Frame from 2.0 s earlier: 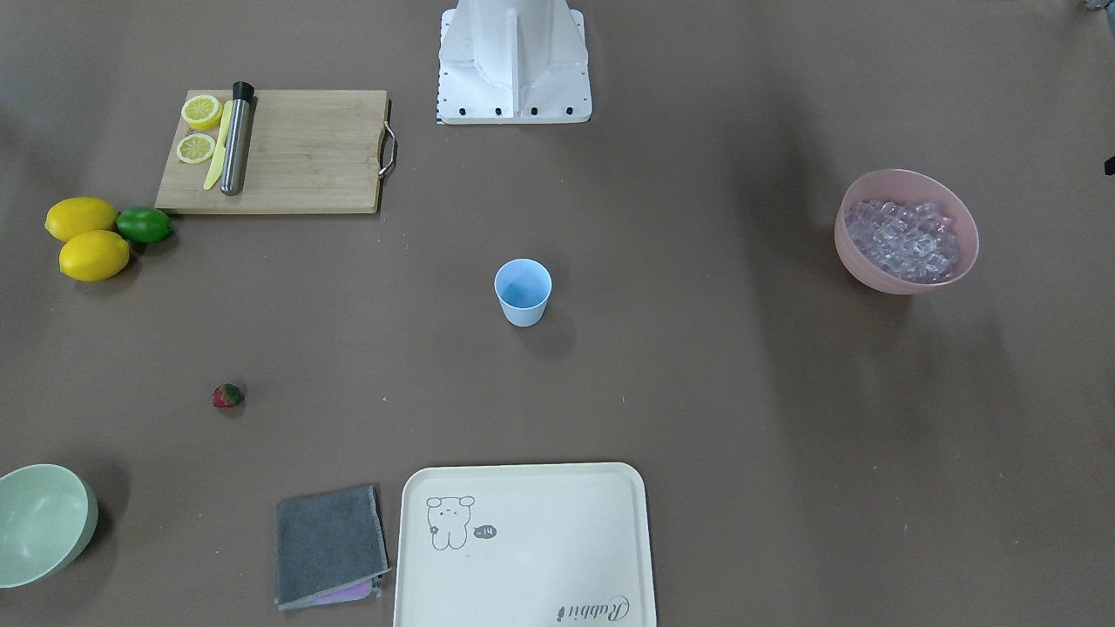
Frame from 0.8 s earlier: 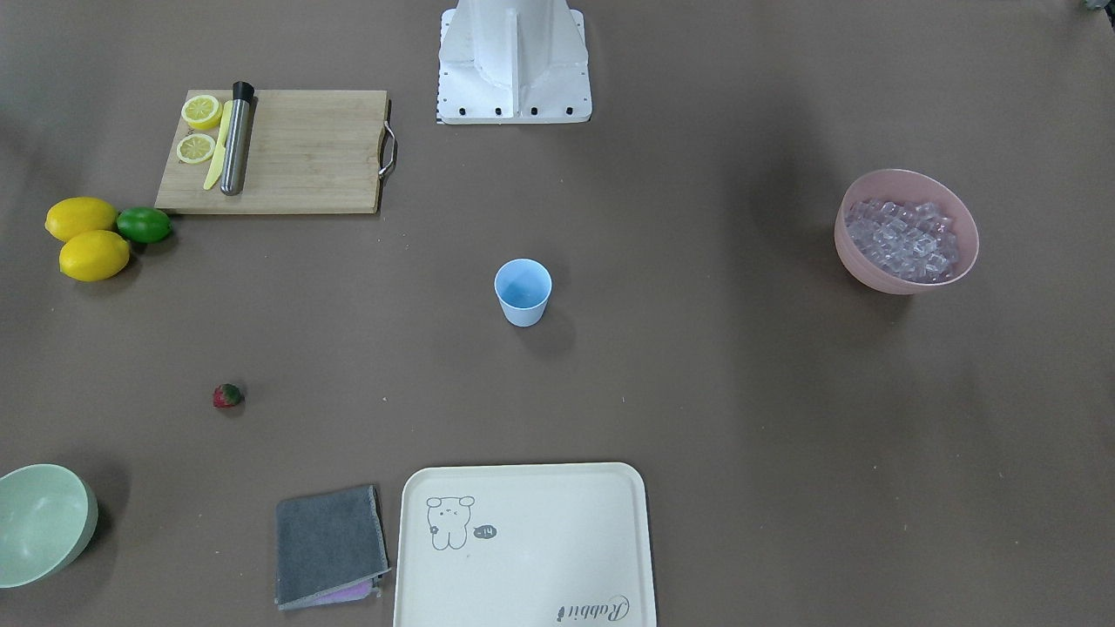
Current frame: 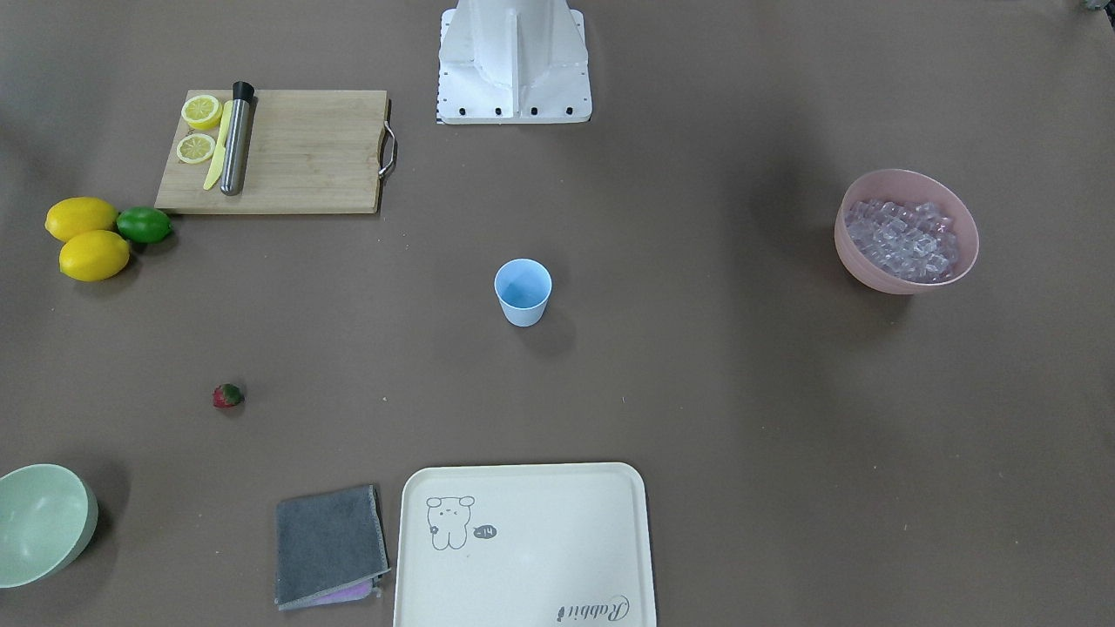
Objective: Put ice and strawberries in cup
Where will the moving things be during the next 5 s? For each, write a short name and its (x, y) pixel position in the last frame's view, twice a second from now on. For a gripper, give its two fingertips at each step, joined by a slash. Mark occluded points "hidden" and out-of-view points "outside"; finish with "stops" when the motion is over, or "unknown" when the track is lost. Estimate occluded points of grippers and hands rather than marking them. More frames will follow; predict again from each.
clear ice cube: (927, 212) (927, 212) (927, 212) (927, 212) (927, 212) (927, 212) (927, 212) (927, 212) (924, 212) (920, 211) (896, 221)
robot's left gripper: outside outside/(1109, 213) (1110, 239)/(1041, 214) (1007, 234)/(951, 198) (956, 237)/(906, 199) (952, 230)/(909, 193) (941, 226)/(905, 193) (936, 225)/(904, 196) (930, 224)/(907, 201) (924, 215)/(911, 202) (916, 224)/(901, 211)

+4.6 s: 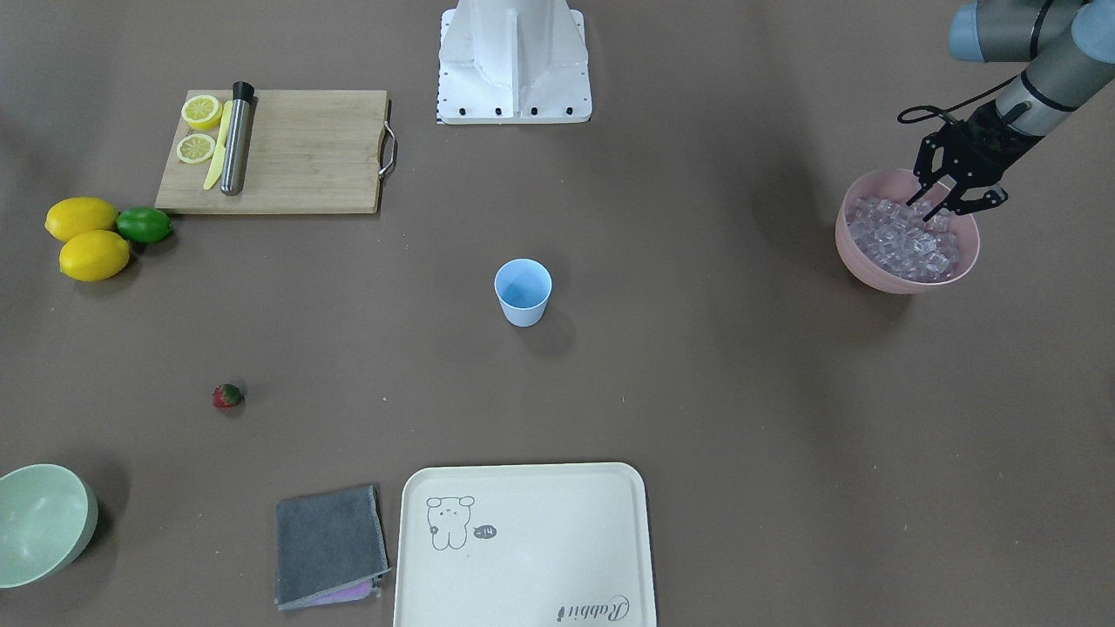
clear ice cube: (920, 211) (893, 223) (857, 236) (751, 254) (646, 273) (577, 285) (553, 289) (529, 292) (523, 295) stops
robot's left gripper: (925, 214)/(912, 200) (910, 228)/(894, 215) (837, 250)/(821, 239) (724, 268)/(706, 259) (632, 278)/(612, 271) (566, 293)/(545, 288) (540, 283)/(520, 278) (539, 279)/(512, 272) (595, 275)/(532, 255) (705, 263)/(641, 238) (852, 257)/(788, 230)

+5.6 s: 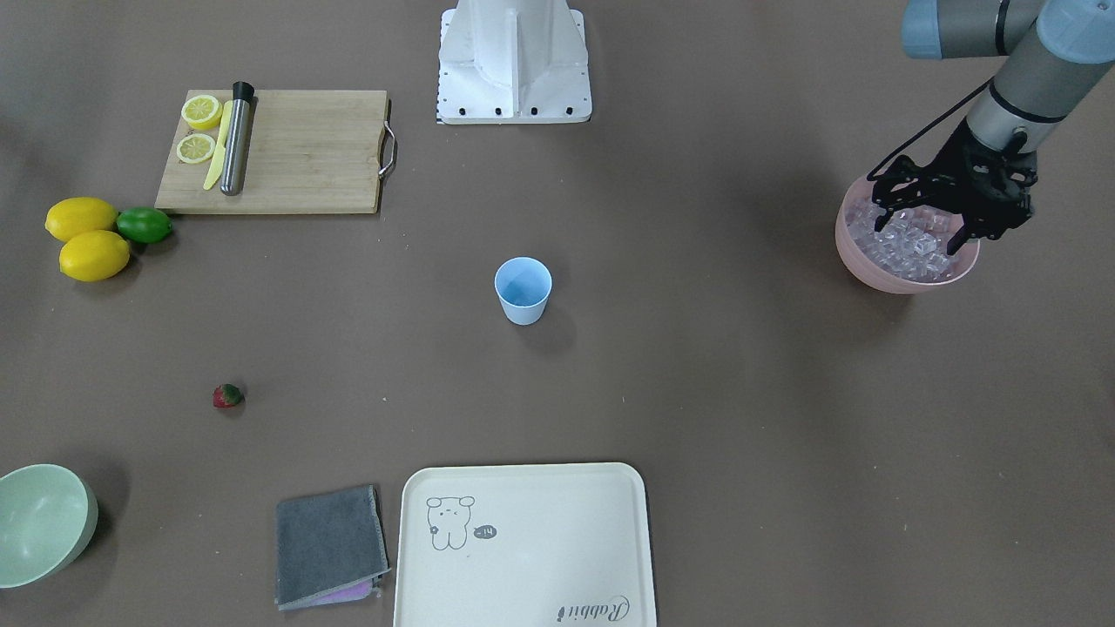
clear ice cube: (909, 242) (909, 242) (909, 242) (909, 242) (909, 242) (909, 242) (908, 240) (906, 238) (904, 235) (886, 237) (863, 239)
robot's left gripper: (976, 240)/(910, 223) (984, 250)/(921, 237) (960, 251)/(900, 238) (955, 252)/(897, 239) (948, 251)/(891, 238) (941, 251)/(886, 237) (930, 251)/(887, 240) (919, 251)/(891, 243) (917, 244)/(889, 235) (917, 233)/(890, 222) (877, 247)/(849, 233)

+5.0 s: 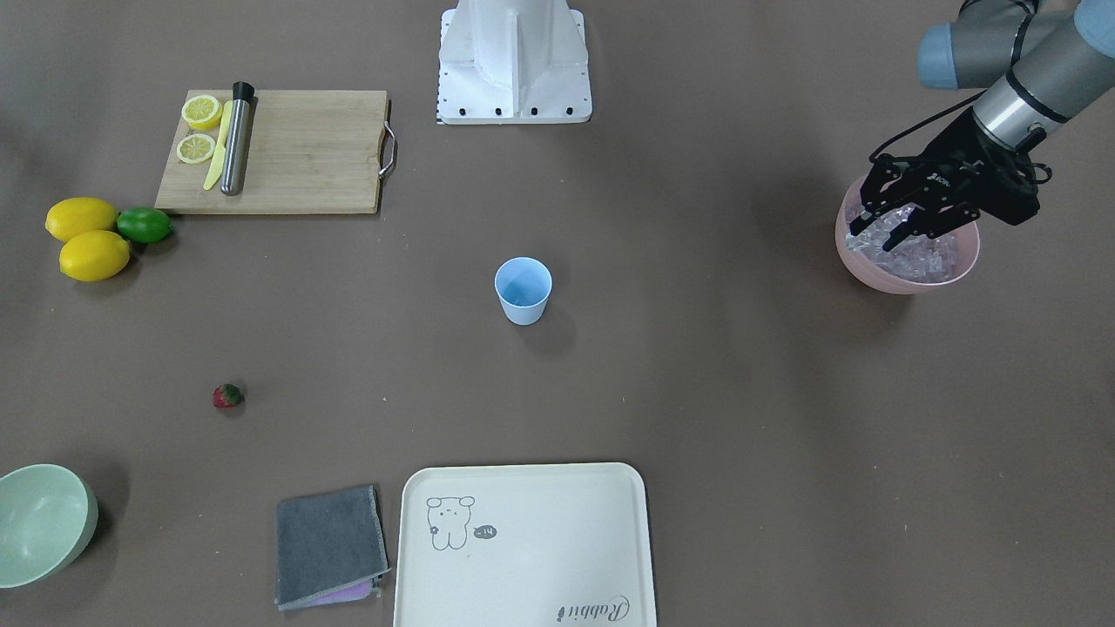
clear ice cube: (868, 239) (796, 242) (701, 252) (569, 274) (533, 284) (524, 290) stops
robot's left gripper: (882, 245)/(854, 232) (792, 252)/(765, 239) (661, 265)/(632, 254) (573, 282)/(543, 273) (534, 282)/(505, 273) (539, 277)/(498, 265) (577, 270)/(518, 252) (729, 251)/(663, 235) (985, 258)/(911, 236) outside/(1049, 217) outside/(1057, 212)
robot's right gripper: outside outside outside outside outside outside outside outside outside (12, 328)/outside (212, 387)/(141, 385)

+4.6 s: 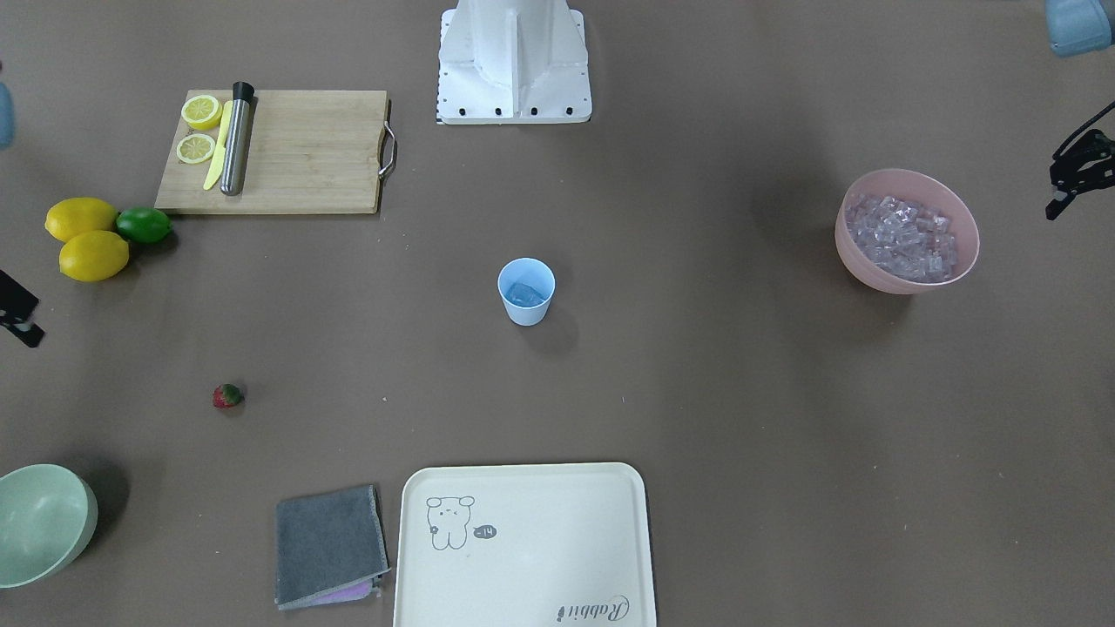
red strawberry: (226, 397) (226, 397) (228, 397) (230, 397) (252, 395) (316, 376) (408, 341) (499, 306) (522, 303) stops
robot's left gripper: outside/(1052, 216) outside/(1058, 211) outside/(1059, 208) outside/(1058, 210) outside/(1058, 212) outside/(1058, 216) outside/(1058, 228) outside/(1059, 238) outside/(1059, 241) outside/(1059, 243) outside/(1096, 236)
robot's right gripper: (40, 338)/outside (229, 392)/(159, 390) (269, 399)/(208, 396) (259, 397)/(220, 396) (266, 398)/(242, 397) (353, 379)/(328, 379) (490, 326)/(465, 327) (545, 288)/(521, 289) (559, 275)/(533, 277) (569, 256)/(503, 262) (438, 287)/(369, 284)

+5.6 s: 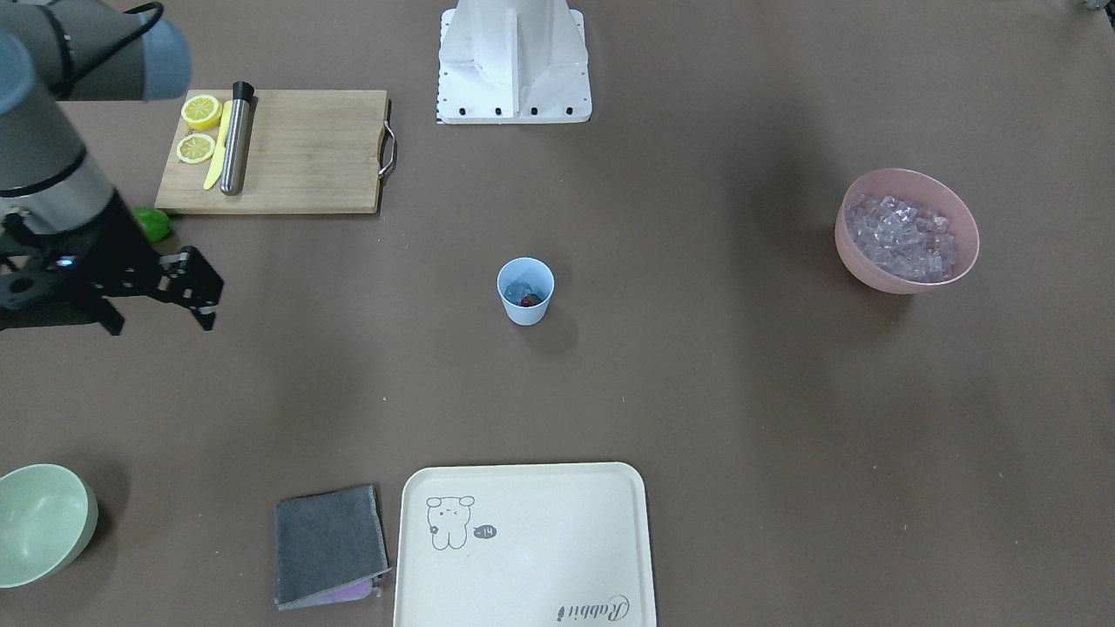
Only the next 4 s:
robot's right gripper: (218, 324)/(134, 329) (24, 301)/outside outside outside outside outside outside outside outside

